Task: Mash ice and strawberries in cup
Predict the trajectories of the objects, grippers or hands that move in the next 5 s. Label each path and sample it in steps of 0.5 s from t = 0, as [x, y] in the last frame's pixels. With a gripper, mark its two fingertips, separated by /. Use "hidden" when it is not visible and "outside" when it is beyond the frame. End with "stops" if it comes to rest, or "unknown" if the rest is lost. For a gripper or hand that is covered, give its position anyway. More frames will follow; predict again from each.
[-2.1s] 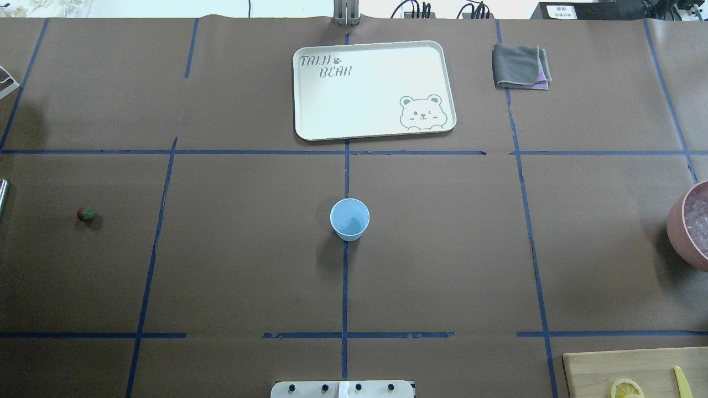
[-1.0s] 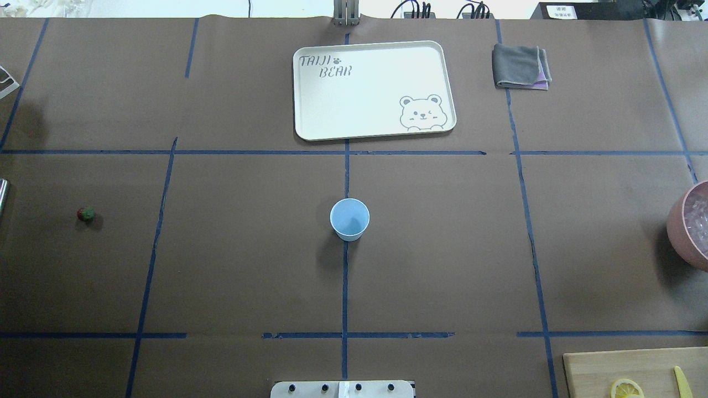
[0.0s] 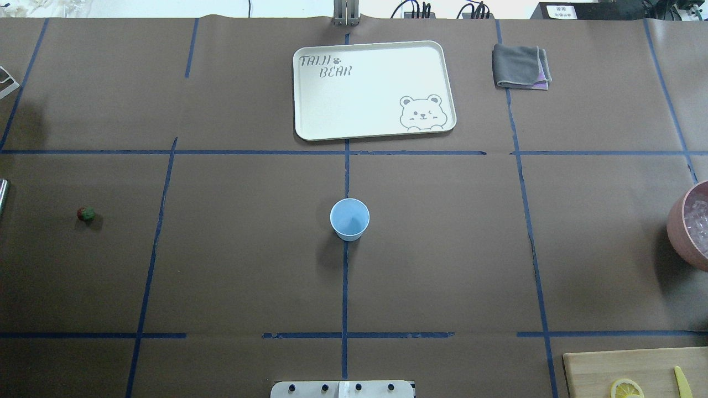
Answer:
clear ice cube: hidden hidden hidden hidden hidden hidden hidden [696, 224] [592, 190] [472, 186] [405, 198]
robot's right gripper: outside outside outside outside outside outside outside [696, 222]/[707, 225] [594, 181]/[604, 186] [438, 183]/[448, 190] [360, 216]/[370, 222]

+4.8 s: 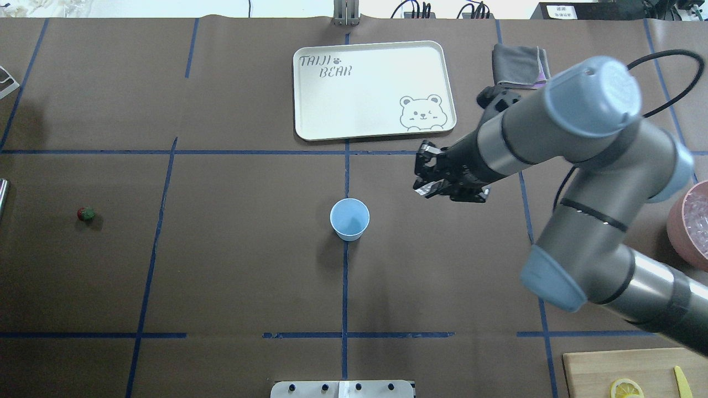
clear ice cube: [423, 190] [387, 205] [352, 220] [346, 224] stops
robot's right gripper: [383, 203]/[392, 209] [348, 217]/[357, 223] [344, 216]/[358, 225] [346, 205]/[376, 223] [466, 184]/[496, 201] [629, 191]/[662, 200] outside outside outside outside outside

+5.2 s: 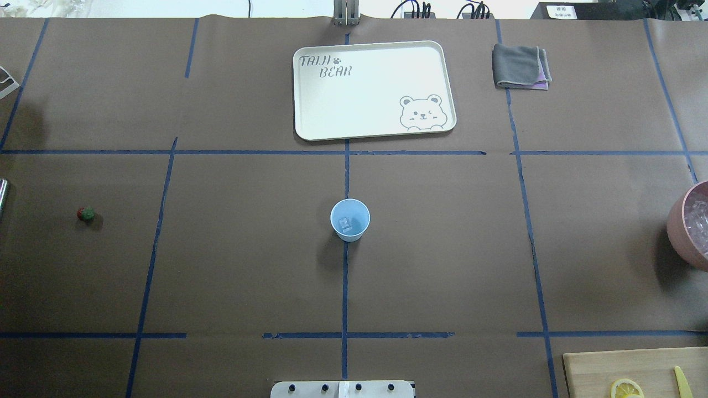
clear ice cube: hidden hidden hidden hidden hidden [625, 196] [488, 196] [379, 209] [355, 217] [353, 225] [353, 227]
robot's right gripper: outside outside outside outside outside [627, 195]/[637, 194] [474, 195]/[484, 198] [369, 206]/[379, 210] [349, 213]/[359, 217] [340, 208]/[364, 218] [408, 198]/[435, 208]

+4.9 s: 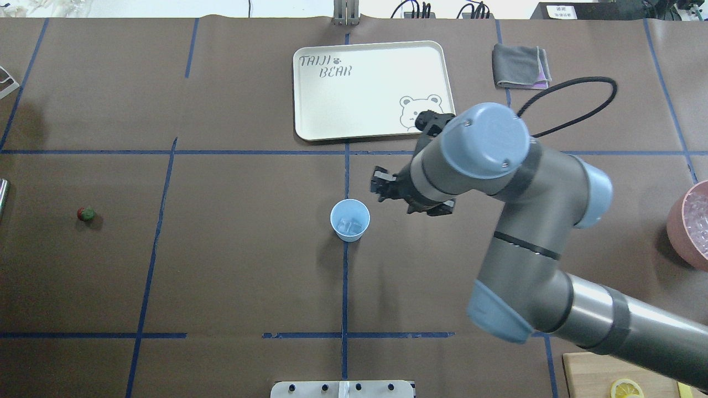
clear ice cube: hidden hidden hidden hidden hidden hidden hidden hidden hidden [622, 168] [509, 194]
robot's right gripper: [381, 199]/[407, 210] [542, 202]/[571, 205] [695, 214]/outside outside outside [706, 238]/outside outside outside outside [621, 169]/[632, 170] [445, 181]/[455, 185]

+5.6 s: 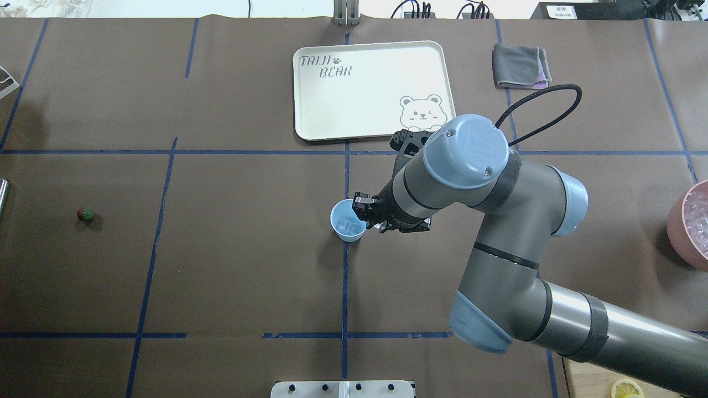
clear ice cube: [374, 226] [352, 221] stops
red strawberry with green top: [86, 214] [86, 214] [86, 214] [86, 214] [86, 214] [86, 214] [86, 214] [86, 214] [86, 214] [101, 206] [147, 193]
robot's left gripper: outside outside outside outside outside outside/[31, 193] [51, 208]/[91, 208] [73, 216]/[112, 217] [77, 216]/[113, 217] [90, 217]/[105, 217] [138, 192]/[152, 191]
robot's right gripper: [369, 225]/[380, 228] [342, 219]/[353, 222] [338, 218]/[355, 222] [337, 202]/[375, 214] [451, 145]/[494, 168] [506, 139]/[550, 161] [514, 142]/[557, 163] stops

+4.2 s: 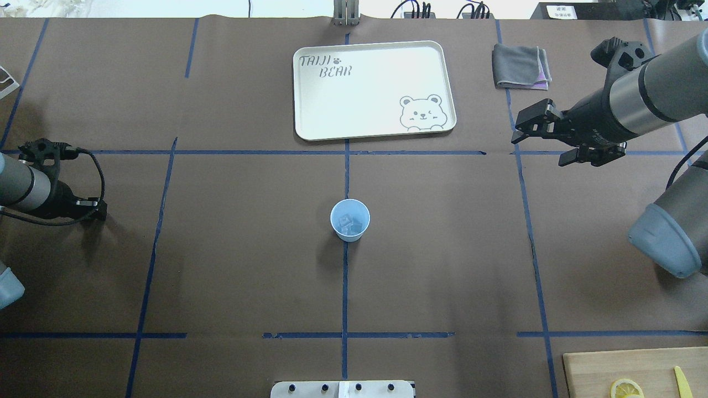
red strawberry with green top: [86, 214] [110, 201] [197, 187] [292, 187] [345, 200] [347, 208] [348, 213] stops
robot's left gripper: [79, 217]/[110, 218] [96, 213]/[110, 213] [188, 182]/[202, 180] [304, 189]/[318, 185] [344, 205]/[359, 200] [344, 213]/[361, 208] [329, 213]/[366, 203] [254, 182]/[292, 175] [120, 155]/[162, 162] [10, 143]/[51, 154] outside/[22, 158]
robot's right gripper: [514, 141]/[557, 161] [513, 140]/[557, 160] [529, 142]/[573, 160] [577, 143]/[622, 154] [636, 140]/[682, 147] [646, 139]/[692, 145] [647, 140]/[693, 146] [670, 134]/outside [683, 131]/outside stops

